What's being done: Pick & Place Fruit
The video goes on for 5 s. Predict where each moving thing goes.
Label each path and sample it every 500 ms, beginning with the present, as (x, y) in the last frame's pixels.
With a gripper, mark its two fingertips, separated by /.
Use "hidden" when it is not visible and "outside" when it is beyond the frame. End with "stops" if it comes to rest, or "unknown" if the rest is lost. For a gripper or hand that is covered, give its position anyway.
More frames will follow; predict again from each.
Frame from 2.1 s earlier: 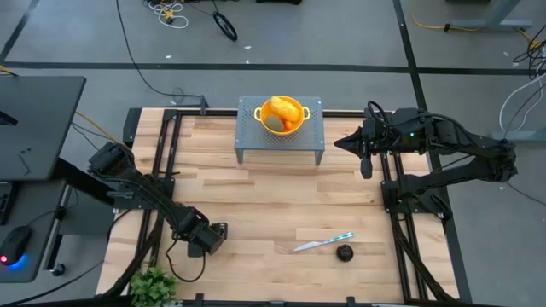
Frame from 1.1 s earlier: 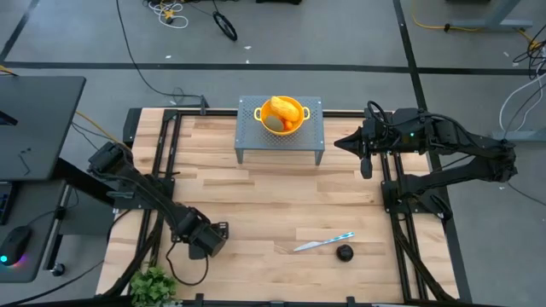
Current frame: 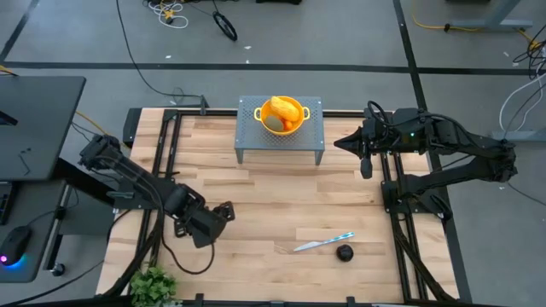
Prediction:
brown kiwi: hidden hidden (223, 193) (225, 168) (232, 156) (233, 147) (219, 135) (208, 127) (220, 127) (241, 125) (253, 122)
robot's left gripper: (222, 224)/(208, 229) (229, 222)/(216, 229) (233, 184)/(222, 195) (229, 164)/(220, 177) (238, 150)/(235, 166) (242, 142)/(242, 158) (223, 125)/(225, 142) (210, 117)/(214, 132) (226, 119)/(230, 135) (247, 117)/(251, 132) (256, 115)/(261, 130)

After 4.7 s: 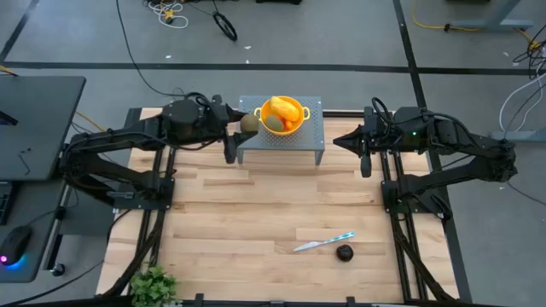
brown kiwi: (249, 125) (258, 119) (271, 109) (279, 108) (286, 114) (286, 113) (291, 119) stops
robot's left gripper: (253, 117)/(257, 131) (259, 110)/(264, 125) (275, 100)/(280, 114) (282, 101)/(286, 115) (290, 111)/(293, 124) (287, 106)/(291, 119) (287, 105)/(291, 121) (286, 103)/(291, 121) (276, 92)/(282, 107) (273, 98)/(277, 109) (277, 103)/(279, 113)

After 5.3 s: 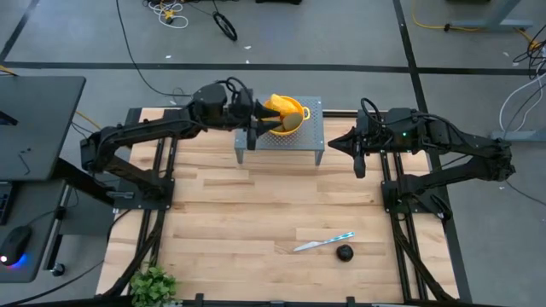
robot's left gripper: (281, 115)/(282, 124) (285, 136)/(285, 139) (283, 143)/(283, 143) (269, 140)/(269, 141) (257, 134)/(257, 134) (257, 134)/(257, 135) (257, 135)/(257, 136) (257, 135)/(257, 136) (256, 136)/(256, 137) (251, 136)/(251, 136) (250, 135)/(250, 136)
robot's right gripper: (328, 145)/(329, 144) (328, 145)/(329, 144) (328, 145)/(329, 144) (320, 159)/(320, 158) (316, 193)/(315, 192) (325, 226)/(324, 225) (333, 234)/(333, 231) (335, 240)/(331, 221) (336, 246)/(331, 222) (343, 263)/(336, 239) (348, 273)/(338, 249)

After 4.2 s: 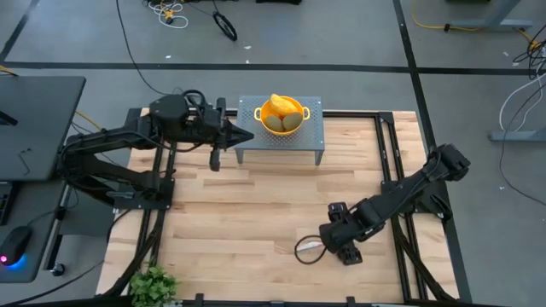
robot's right gripper: (338, 252)/(332, 228) (347, 268)/(339, 244) (346, 271)/(337, 248) (353, 261)/(345, 239) (351, 263)/(343, 241) (348, 264)/(341, 245) (348, 263)/(342, 248) (349, 264)/(343, 249) (346, 258)/(340, 242) (335, 235)/(330, 219) (327, 220)/(325, 203)

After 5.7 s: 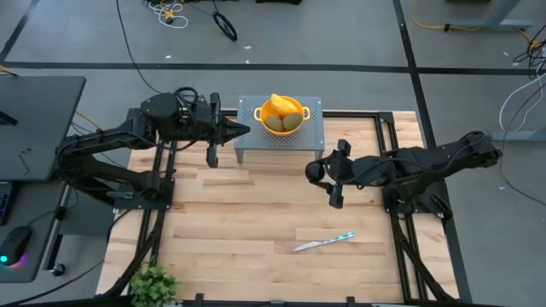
dark plum: (315, 171) (314, 152) (317, 126) (305, 129) (295, 120) (289, 105) (284, 104) (280, 109) (279, 116) (279, 121) (279, 123)
robot's right gripper: (310, 181)/(313, 164) (308, 161)/(314, 145) (310, 134)/(318, 119) (301, 140)/(306, 126) (289, 134)/(294, 120) (282, 112)/(290, 98) (277, 110)/(285, 98) (273, 115)/(281, 103) (273, 116)/(282, 102) (273, 116)/(282, 101) (275, 113)/(284, 97)

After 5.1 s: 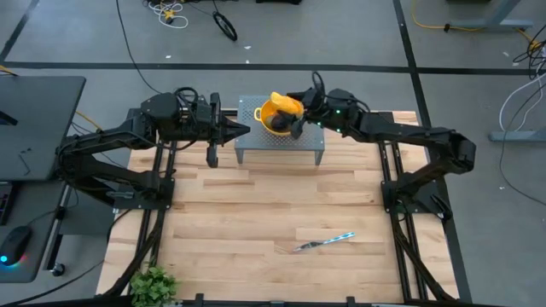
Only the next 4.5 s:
robot's left gripper: (250, 129)/(250, 129) (250, 128)/(250, 128) (250, 128)/(250, 128) (250, 127)/(250, 127) (244, 138)/(244, 138) (222, 136)/(222, 136) (217, 140)/(217, 140) (208, 139)/(208, 139) stops
robot's right gripper: (277, 111)/(287, 95) (289, 106)/(298, 89) (288, 113)/(296, 96) (290, 141)/(294, 121) (290, 144)/(293, 125) (290, 147)/(293, 127) (291, 155)/(294, 136) (295, 172)/(295, 155) (301, 193)/(300, 185) (305, 203)/(305, 201)

